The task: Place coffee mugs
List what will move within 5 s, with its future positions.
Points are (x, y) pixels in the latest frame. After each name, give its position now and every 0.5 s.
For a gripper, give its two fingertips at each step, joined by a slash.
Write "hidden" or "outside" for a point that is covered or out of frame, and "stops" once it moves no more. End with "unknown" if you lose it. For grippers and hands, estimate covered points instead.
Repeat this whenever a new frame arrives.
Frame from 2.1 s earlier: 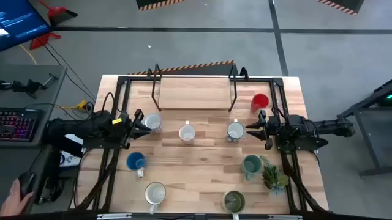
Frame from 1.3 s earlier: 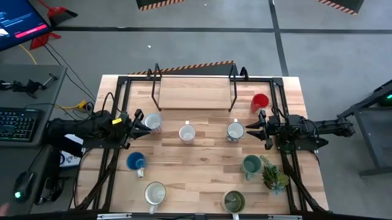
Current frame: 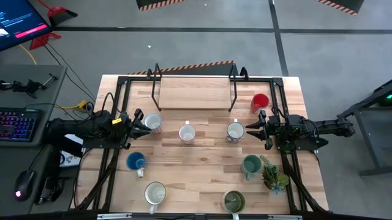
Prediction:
robot's left gripper: (151, 131)/(151, 133) (151, 130)/(151, 132) (152, 128)/(151, 130) (152, 126)/(152, 129) (152, 126)/(152, 128) (149, 117)/(149, 119) (141, 112)/(141, 117) (151, 108)/(152, 114) (157, 114)/(158, 119) (158, 121)/(160, 126) (158, 125)/(159, 129)
robot's right gripper: (246, 132)/(245, 128) (246, 132)/(245, 128) (246, 132)/(245, 128) (246, 132)/(245, 127) (246, 130)/(245, 126) (247, 123)/(247, 119) (255, 118)/(255, 113) (247, 118)/(248, 114) (245, 119)/(245, 115) (244, 122)/(244, 117) (244, 123)/(244, 119)

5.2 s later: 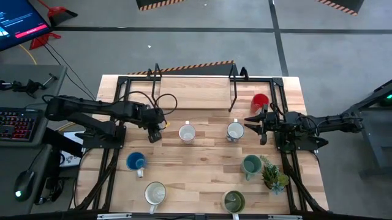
white mug with red pattern: (153, 123) (153, 123) (153, 123) (153, 123) hidden (159, 114) (163, 105) (168, 102) (168, 98) stops
robot's left gripper: (157, 124)/(159, 129) (157, 126)/(159, 130) (158, 127)/(159, 132) (158, 130)/(159, 130) (160, 130)/(160, 130) (170, 123)/(170, 123) (176, 105)/(176, 105) (178, 103)/(179, 103) (176, 99)/(176, 99) stops

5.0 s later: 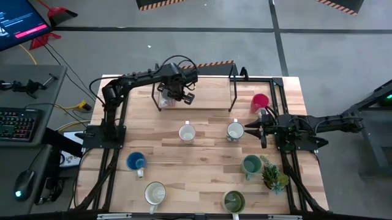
robot's left gripper: (176, 99)/(176, 99) (176, 100)/(177, 100) (177, 101)/(177, 101) (177, 100)/(178, 101) (176, 96)/(178, 97) (174, 92)/(176, 93) (169, 114)/(170, 116) (152, 130)/(153, 131) (165, 134)/(165, 136) stops
robot's right gripper: (244, 131)/(244, 127) (244, 131)/(244, 127) (244, 132)/(244, 128) (245, 133)/(245, 129) (245, 133)/(245, 129) (245, 133)/(245, 129) (244, 131)/(244, 126) (244, 127)/(244, 123) (242, 122)/(242, 118) (237, 107)/(237, 102) (227, 115)/(226, 110)

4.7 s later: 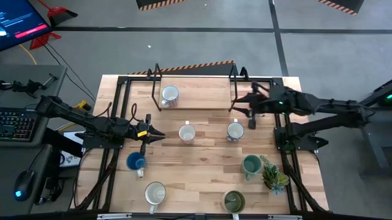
white mug with dark blue pattern: (235, 131) (235, 131) (235, 131) (235, 131) (234, 131) (233, 130) (219, 114) (211, 82) (213, 75) hidden hidden
robot's right gripper: (231, 108)/(231, 103) (230, 122)/(230, 118) (232, 136)/(231, 131) (233, 141)/(233, 136) (232, 142)/(232, 138) (230, 139)/(230, 139) (219, 124)/(219, 124) (209, 88)/(209, 88) (211, 81)/(211, 81) (216, 79)/(216, 79) (217, 83)/(217, 83)

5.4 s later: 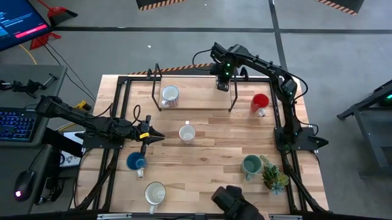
robot's right gripper: (220, 84)/(220, 84) (220, 84)/(220, 84) (219, 85)/(219, 85) (218, 87)/(218, 87) (217, 88)/(218, 85) (218, 84)/(219, 81) (223, 82)/(224, 79) (211, 115)/(210, 112) (193, 126)/(192, 122) (190, 126)/(189, 122) (229, 103)/(228, 98)

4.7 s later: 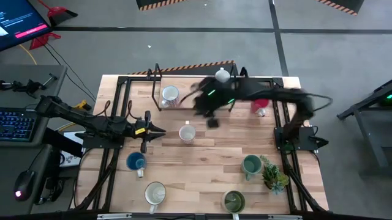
robot's left gripper: (166, 132)/(166, 134) (165, 133)/(165, 135) (163, 135)/(163, 137) (167, 130)/(167, 132) (184, 120)/(184, 122) (189, 123)/(189, 125) (188, 125)/(188, 127) (187, 127)/(187, 129) (190, 127)/(190, 129) (193, 123)/(193, 125) (207, 117)/(207, 119)
robot's right gripper: (195, 114)/(194, 110) (245, 111)/(244, 106) (243, 130)/(243, 126) (238, 131)/(238, 127) (238, 131)/(238, 127) (238, 132)/(238, 128) stops

